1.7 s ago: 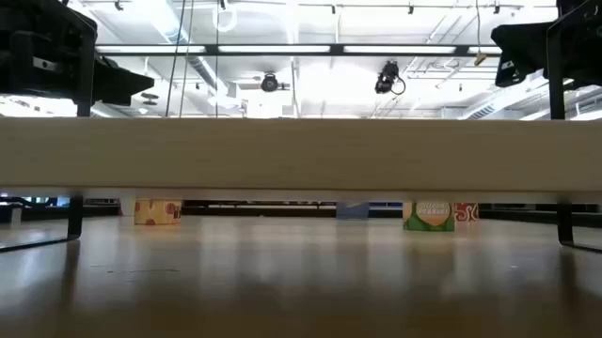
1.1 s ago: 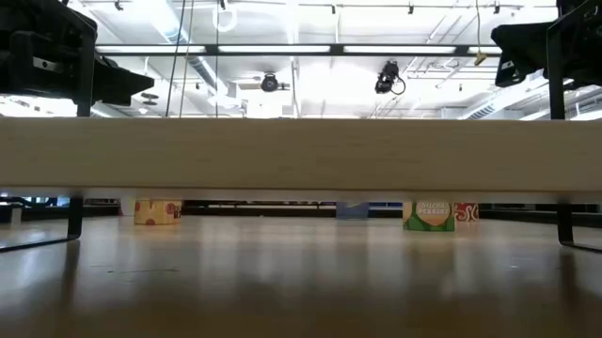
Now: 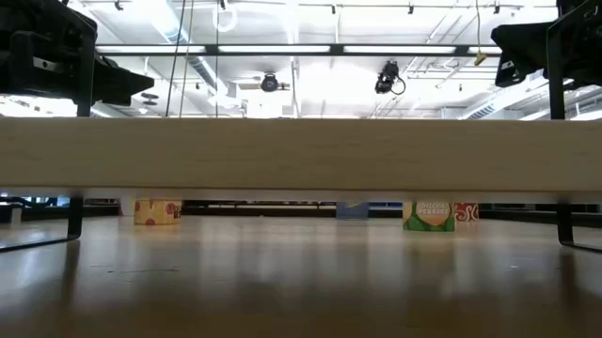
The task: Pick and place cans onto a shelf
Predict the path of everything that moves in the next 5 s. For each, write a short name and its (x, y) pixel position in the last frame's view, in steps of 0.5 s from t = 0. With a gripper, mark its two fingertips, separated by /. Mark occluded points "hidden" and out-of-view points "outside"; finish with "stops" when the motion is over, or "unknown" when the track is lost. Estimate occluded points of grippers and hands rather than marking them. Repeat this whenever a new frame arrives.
robot's right gripper: (481, 28)/(478, 30) (481, 28)/(478, 30) (481, 28)/(478, 30) (484, 4)/(481, 6) outside outside outside outside outside outside outside

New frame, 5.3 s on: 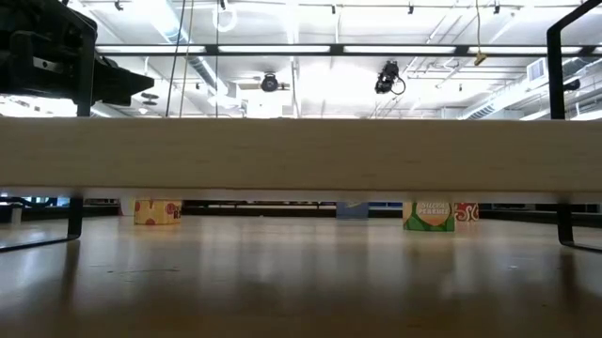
carrots can: hidden hidden hidden hidden hidden (436, 6) (486, 75) (515, 95) (527, 94) (546, 90) (557, 86)
robot's right gripper: outside outside outside outside outside outside (537, 22)/(441, 61) (554, 41)/(457, 87) (592, 21)/(475, 84) outside/(474, 43) outside/(402, 6)

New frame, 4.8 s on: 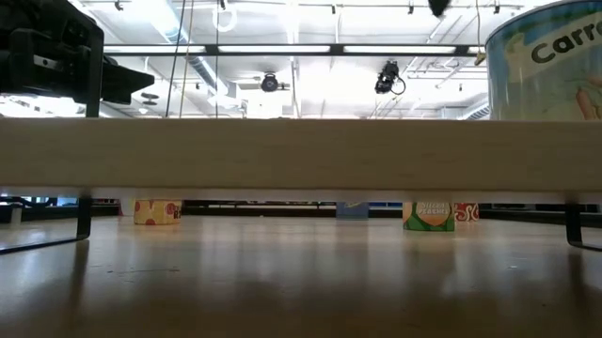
blue and cream can: (352, 197) (352, 197) (352, 197) (352, 197) (352, 197) (349, 191) (341, 154) (325, 63) (277, 3) hidden hidden
robot's right gripper: outside/(422, 5) (369, 41)/(377, 56) (327, 133)/(355, 132) (328, 167)/(362, 164) (334, 175)/(369, 173) (333, 177)/(363, 177) (316, 130)/(348, 136) (301, 18)/(341, 51) outside outside outside

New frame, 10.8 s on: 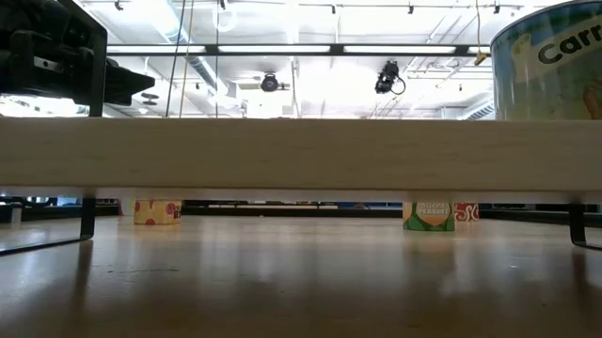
green sliced peaches can: (429, 201) (429, 201) (429, 201) (429, 201) (429, 201) (422, 183) (396, 96) (404, 95) (415, 122) (415, 129) (418, 133)
robot's right gripper: outside outside (367, 108)/(394, 108) (392, 176)/(423, 174) (397, 192)/(430, 192) (394, 182)/(421, 185) (346, 55)/(382, 87) (364, 67)/(402, 93) (370, 94)/(411, 112) (362, 86)/(410, 112) (354, 45)/(398, 75)

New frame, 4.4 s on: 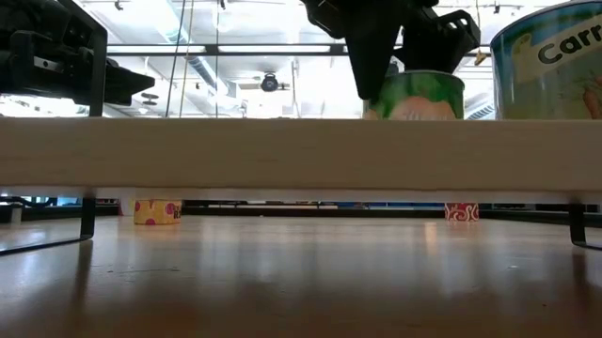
robot's right gripper: (360, 86)/(409, 112) (361, 68)/(407, 96) outside/(381, 20) outside/(490, 2) outside/(593, 24) outside outside outside outside outside outside/(534, 21)

